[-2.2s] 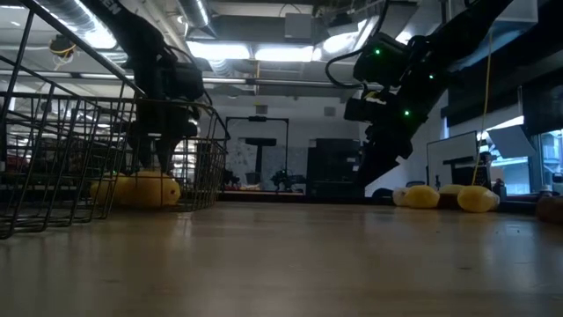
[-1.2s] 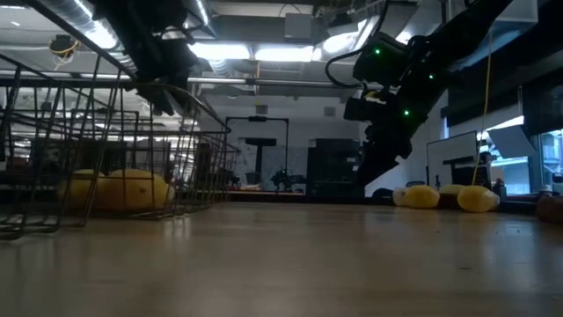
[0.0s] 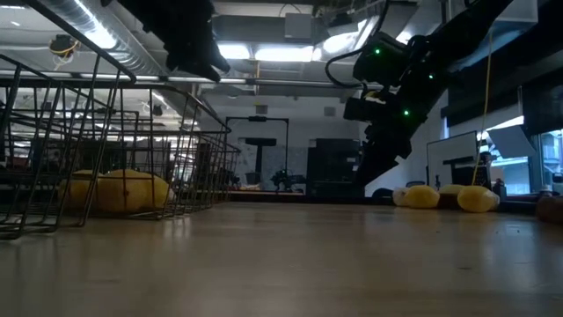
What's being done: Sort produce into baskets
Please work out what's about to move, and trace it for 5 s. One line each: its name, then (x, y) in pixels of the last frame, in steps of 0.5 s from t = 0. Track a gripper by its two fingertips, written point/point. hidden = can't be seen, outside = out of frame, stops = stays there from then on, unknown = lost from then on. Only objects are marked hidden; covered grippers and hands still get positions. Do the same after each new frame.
pale garlic bulb: (404, 196) (404, 196) (404, 196) (404, 196) (404, 196) (404, 196) (400, 196) (395, 196) (390, 196) (386, 196) (367, 194)
robot's left gripper: (221, 79)/(229, 71) (228, 78)/(234, 67) (269, 90)/(276, 79) (271, 96)/(279, 84) stops
robot's right gripper: (354, 186)/(355, 183) (354, 186)/(355, 183) (349, 183)/(351, 180) (356, 167)/(359, 163) (385, 168)/(395, 165) (398, 182)/(410, 179) (396, 194)/(408, 191) (394, 194)/(405, 192) (388, 194)/(397, 193) (389, 193)/(395, 193) (369, 189)/(373, 190)

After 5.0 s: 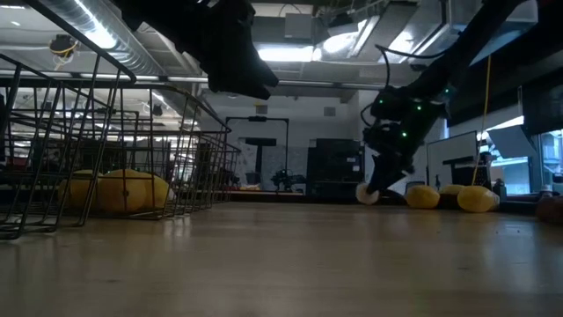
pale garlic bulb: (367, 194) (351, 197) (348, 198) (347, 199) (347, 199) (347, 199) (347, 199) (348, 200) (341, 171) (322, 121) (307, 91)
robot's left gripper: (270, 97)/(277, 85) (270, 97)/(277, 85) (270, 97)/(277, 85) (270, 97)/(277, 85) (270, 97)/(277, 85) (270, 97)/(277, 85) (270, 97)/(277, 85) (270, 97)/(277, 85) (270, 97)/(277, 85) (277, 99)/(284, 88) (289, 90)/(295, 79)
robot's right gripper: (369, 189)/(373, 190) (360, 193)/(357, 193) (360, 196)/(354, 194) (361, 196)/(354, 194) (365, 187)/(357, 184) (331, 162)/(337, 166) (338, 197)/(344, 197) (349, 202)/(352, 200) (344, 177)/(346, 176) (322, 109)/(319, 113) (307, 88)/(304, 92)

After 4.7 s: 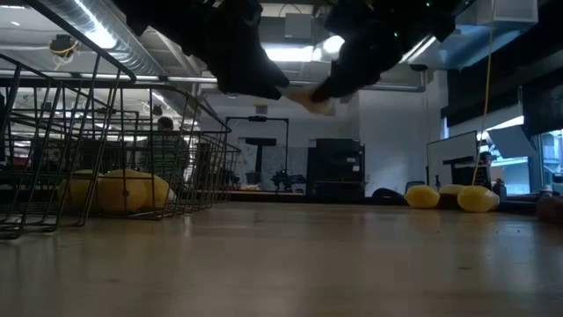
pale garlic bulb: (313, 100) (305, 88) (306, 87) (301, 84) (272, 82) (242, 80) (212, 88) (182, 113) (151, 138) (151, 148) (151, 158)
robot's left gripper: (281, 97)/(287, 86) (290, 90)/(294, 80) (292, 85)/(293, 83) (293, 82)/(293, 81) (285, 78)/(286, 77) (246, 60)/(247, 59) (198, 87)/(199, 87) (165, 118)/(167, 119) (152, 141)/(154, 141) (151, 152)/(153, 152) (150, 159)/(152, 160)
robot's right gripper: (314, 97)/(310, 101) (306, 85)/(303, 91) (306, 85)/(303, 91) (311, 84)/(306, 92) (357, 97)/(349, 102) (367, 145)/(362, 144) (370, 157)/(367, 157) (371, 163)/(368, 162) (367, 171)/(364, 169) stops

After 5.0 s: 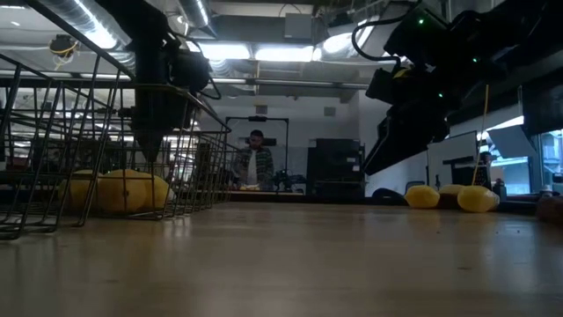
robot's left gripper: (150, 159)/(152, 160) (149, 159)/(154, 161) (149, 152)/(156, 155) (171, 121)/(173, 121) (171, 116)/(171, 113) (139, 137)/(133, 133) (131, 158)/(127, 159) (132, 157)/(130, 160) (146, 145)/(145, 146) (211, 92)/(211, 89) (244, 59)/(245, 52)
robot's right gripper: (367, 170)/(364, 169) (367, 170)/(364, 169) (367, 170)/(364, 169) (367, 170)/(364, 169) (367, 170)/(364, 169) (367, 170)/(364, 169) (366, 170)/(364, 168) (366, 170)/(364, 168) (366, 170)/(364, 168) (366, 170)/(364, 168) (367, 152)/(370, 146)

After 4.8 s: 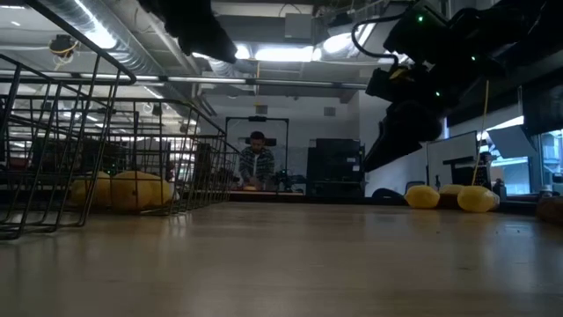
yellow potato: (422, 197) (422, 197) (422, 197) (421, 197) (413, 197) (409, 197) (407, 197) (406, 197) (403, 196) (380, 180) (350, 160)
robot's left gripper: (236, 61)/(236, 54) (258, 73)/(260, 67) (262, 92)/(263, 88) (262, 92)/(263, 87) (262, 92)/(263, 87) (262, 92)/(263, 87) (262, 92)/(263, 87) (262, 93)/(263, 88) (263, 93)/(264, 89) (265, 92)/(268, 86) (275, 84)/(278, 71)
robot's right gripper: (364, 166)/(364, 163) (390, 149)/(397, 140) (413, 166)/(424, 161) (416, 188)/(429, 184) (410, 192)/(420, 191) (404, 190)/(415, 192) (405, 190)/(413, 192) (410, 200)/(419, 201) (409, 203)/(413, 203) (376, 195)/(378, 194) (342, 173)/(343, 175)

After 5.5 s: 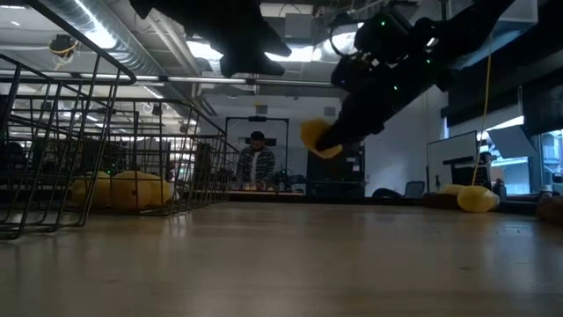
yellow potato: (321, 139) (306, 105) (299, 91) (298, 90) (298, 89) (297, 90) (263, 69) (185, 74) (141, 108) (109, 148) (110, 171)
robot's left gripper: (284, 72)/(290, 56) (287, 71)/(292, 56) (293, 82)/(299, 69) (297, 86)/(301, 76) (295, 90)/(301, 77) (295, 89)/(299, 81) (269, 68)/(272, 59) (183, 69)/(186, 58) (129, 113)/(137, 108) (102, 146)/(114, 147) (114, 165)/(127, 164)
robot's right gripper: (318, 146)/(318, 149) (301, 115)/(301, 121) (293, 96)/(293, 103) (293, 94)/(292, 102) (291, 88)/(291, 98) (291, 89)/(291, 98) (292, 89)/(293, 103) (296, 99)/(297, 113) (294, 116)/(296, 129) stops

